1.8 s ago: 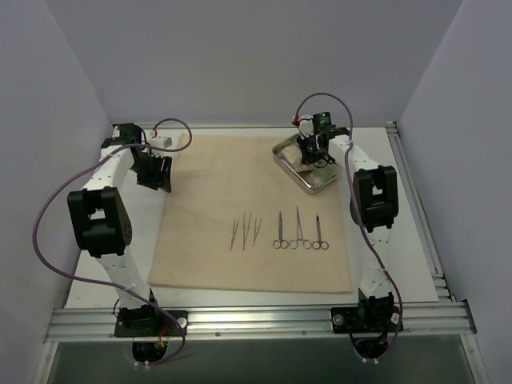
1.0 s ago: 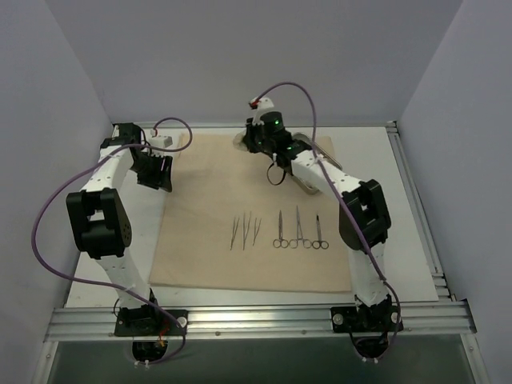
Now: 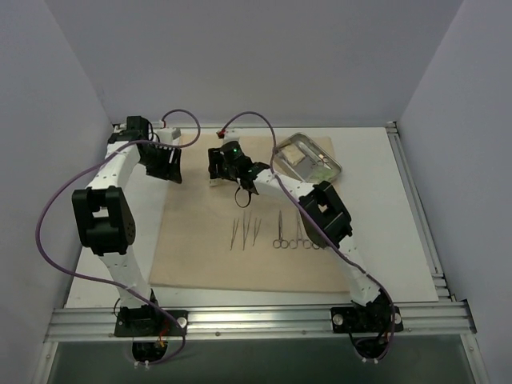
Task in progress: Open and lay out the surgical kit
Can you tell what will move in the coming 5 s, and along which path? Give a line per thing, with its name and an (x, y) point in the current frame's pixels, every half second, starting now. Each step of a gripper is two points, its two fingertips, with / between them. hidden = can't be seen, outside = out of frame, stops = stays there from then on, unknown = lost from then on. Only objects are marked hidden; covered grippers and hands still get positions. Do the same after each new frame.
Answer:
robot's left gripper: (170, 179)/(182, 181) (198, 170)/(208, 174) (202, 169)/(206, 171) (206, 180)/(206, 180) (204, 188)/(204, 188) (205, 193)/(205, 193) (205, 194)/(205, 194) (200, 193)/(205, 191) stops
robot's right gripper: (210, 169)/(225, 166) (237, 157)/(246, 157) (229, 174)/(237, 175) (233, 176)/(235, 176) (234, 153)/(235, 154) (236, 157)/(238, 157) (289, 136)/(300, 136) (323, 159)/(335, 160) (321, 168)/(331, 168) (320, 173)/(324, 173) (321, 172)/(322, 172)

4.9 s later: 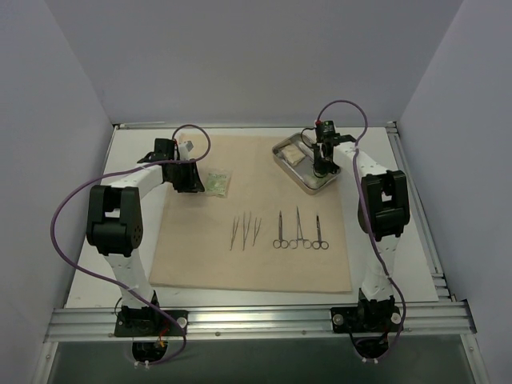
green-printed clear packet: (321, 174) (289, 154) (254, 164) (244, 181) stops
robot's right gripper: (321, 173)/(323, 173) (295, 147)/(297, 146) (254, 158)/(256, 156) (243, 174)/(244, 173) (240, 175)/(247, 170) (242, 166)/(247, 163) (243, 175)/(248, 171) (295, 128)/(307, 130) (296, 149)/(305, 156) (295, 154)/(303, 159) (310, 146)/(319, 145)

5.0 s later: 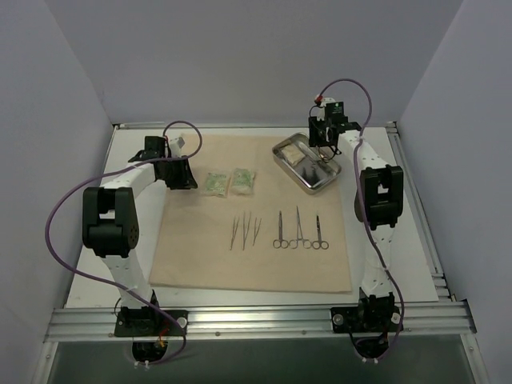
small steel scissors: (314, 157) (317, 157) (318, 158) (319, 159) (321, 161) stops
robot's right gripper: (310, 144)/(319, 143) (310, 160)/(318, 158) (312, 162)/(319, 161) (317, 169)/(323, 168) (319, 168)/(321, 167) (312, 161)/(314, 161) (316, 158)/(324, 156) (322, 166)/(326, 165) (319, 165)/(321, 164) (313, 160)/(315, 159) (307, 153)/(309, 152)

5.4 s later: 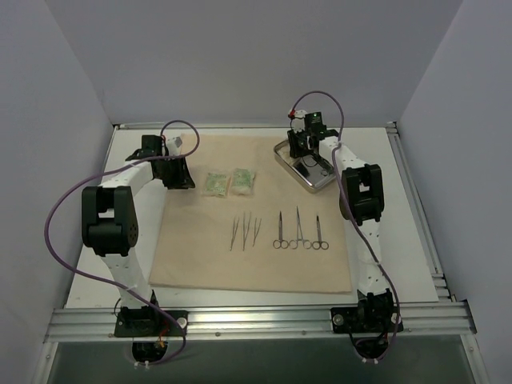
folded white gauze pad: (292, 154) (299, 159) (301, 162) (299, 162) stops
robot's left gripper: (188, 187)/(194, 185) (188, 186)/(194, 185) (188, 186)/(194, 185) (182, 180)/(189, 180) (181, 167)/(190, 170) (214, 149)/(222, 152) (241, 147)/(248, 151) (240, 151)/(248, 154) (237, 152)/(245, 154) stops
robot's right gripper: (291, 155)/(296, 153) (303, 160)/(307, 159) (304, 167)/(308, 166) (312, 145)/(321, 143) (329, 151)/(339, 150) (324, 151)/(329, 151) (320, 165)/(326, 165) (319, 164)/(327, 164) (307, 165)/(312, 165) (322, 158)/(328, 158) (323, 166)/(330, 166)

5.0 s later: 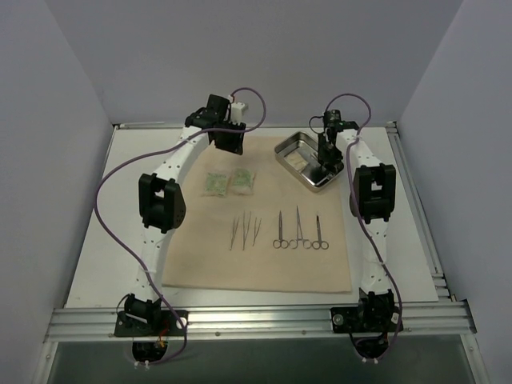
robot's right gripper: (323, 165)/(330, 165) (312, 164)/(316, 164) (313, 158)/(318, 159) (305, 172)/(310, 171) (309, 172)/(314, 172) (309, 175)/(314, 174) (311, 175)/(315, 175) (312, 176)/(315, 175) (311, 174)/(313, 174) stops

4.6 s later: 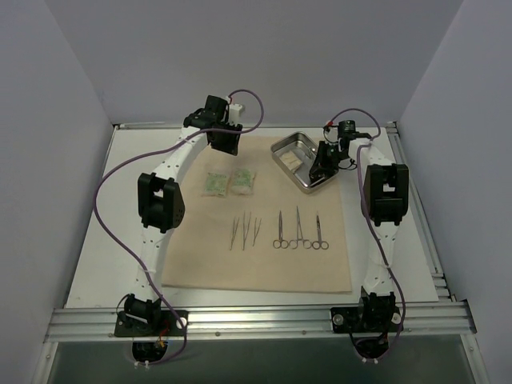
small steel scissors: (315, 166) (313, 165) (310, 163) (308, 161) (298, 158) (289, 154) (288, 153) (288, 152) (289, 152) (288, 151) (285, 149)
robot's right gripper: (309, 173)/(311, 173) (309, 171)/(310, 172) (311, 166)/(312, 167) (307, 158)/(309, 159) (302, 147)/(304, 148) (282, 151)/(284, 152) (290, 146)/(294, 149) (283, 147)/(287, 151) (283, 147)/(288, 152) (282, 145)/(284, 149) (281, 138)/(283, 142)

